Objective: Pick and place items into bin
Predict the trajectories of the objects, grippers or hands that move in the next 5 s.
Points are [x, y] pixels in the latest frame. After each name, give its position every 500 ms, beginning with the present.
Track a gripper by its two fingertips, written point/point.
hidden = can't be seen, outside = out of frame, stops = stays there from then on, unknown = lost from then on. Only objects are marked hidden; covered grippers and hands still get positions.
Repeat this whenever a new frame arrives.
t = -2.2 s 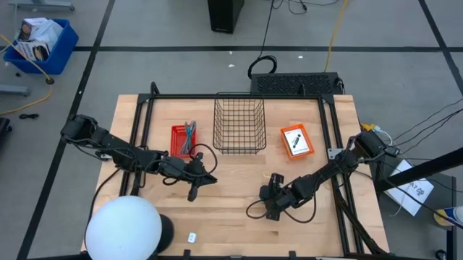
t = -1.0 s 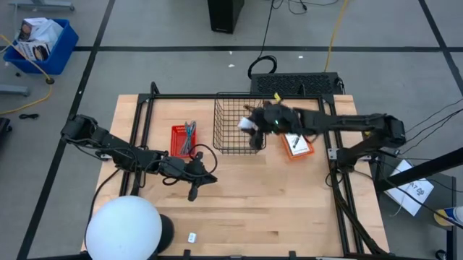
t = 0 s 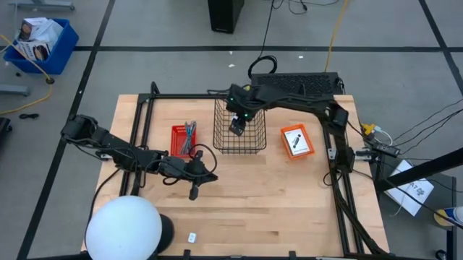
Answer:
white cube charger: [235, 119] hidden hidden hidden hidden [235, 129] stops
robot's right gripper: [235, 126]/[239, 120] [235, 132]/[238, 127] [234, 132]/[238, 126] [234, 132]/[238, 126] [234, 130]/[237, 125] [230, 137]/[232, 131] [233, 179]/[233, 171] [231, 214]/[229, 206] [238, 216]/[235, 208] [258, 184]/[258, 184] [275, 161]/[275, 161]

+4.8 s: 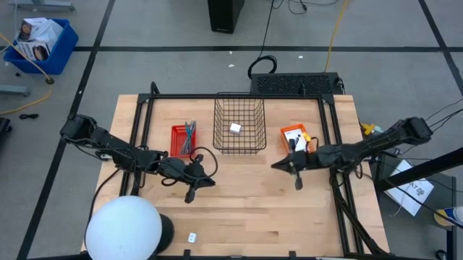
robot's left gripper: [216, 184]/[216, 185] [216, 184]/[216, 185] [215, 184]/[215, 186] [215, 184]/[214, 186] [209, 191]/[208, 192] [203, 207]/[202, 208] [206, 197]/[205, 199] [193, 211]/[191, 212] [196, 213]/[195, 213] [193, 216]/[191, 216] [208, 207]/[206, 208]
robot's right gripper: [270, 167]/[270, 167] [279, 156]/[279, 156] [283, 151]/[283, 151] stops

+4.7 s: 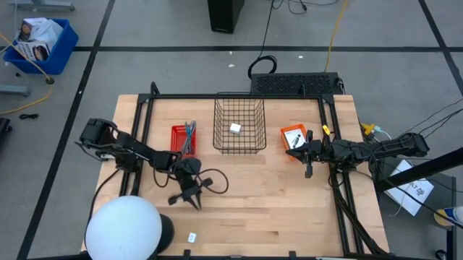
small white plug adapter: [192, 238] [192, 238] [192, 238] [192, 238] [192, 238] [192, 238] [192, 238] [192, 238] [190, 239] [191, 240] [208, 228]
robot's left gripper: [199, 211]/[197, 212] [210, 206]/[208, 207] [205, 211]/[204, 212] [188, 221]/[186, 222] [186, 232]/[179, 234] [191, 233]/[184, 235] [194, 231]/[185, 234] [194, 235]/[182, 238] [199, 239]/[187, 241] [193, 244]/[184, 245] [211, 236]/[206, 239]

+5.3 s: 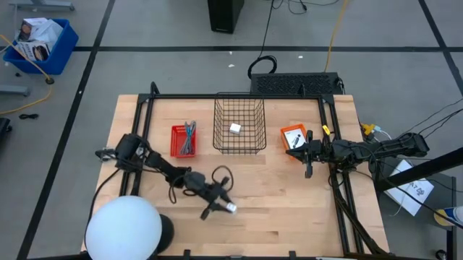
small white plug adapter: [231, 207] [238, 183] [235, 156] [230, 131] [235, 107] [242, 113] [244, 123] hidden hidden [242, 137] [243, 138]
robot's left gripper: [234, 211]/[231, 215] [243, 181]/[242, 187] [241, 156]/[241, 162] [233, 130]/[235, 136] [236, 104]/[238, 108] [241, 109]/[244, 113] [242, 123]/[244, 126] [239, 129]/[241, 132] [238, 130]/[240, 135] [239, 127]/[242, 134] [238, 117]/[240, 125]

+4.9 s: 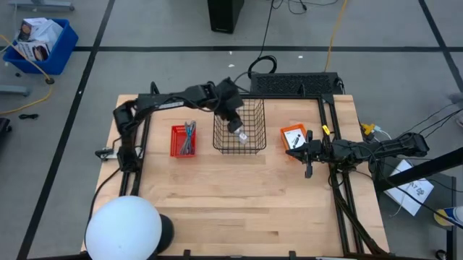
robot's left gripper: [239, 118]/[242, 125] [235, 126]/[235, 133] [221, 134]/[221, 134] [203, 145]/[202, 147] [190, 150]/[189, 151] [184, 153]/[184, 153] stops

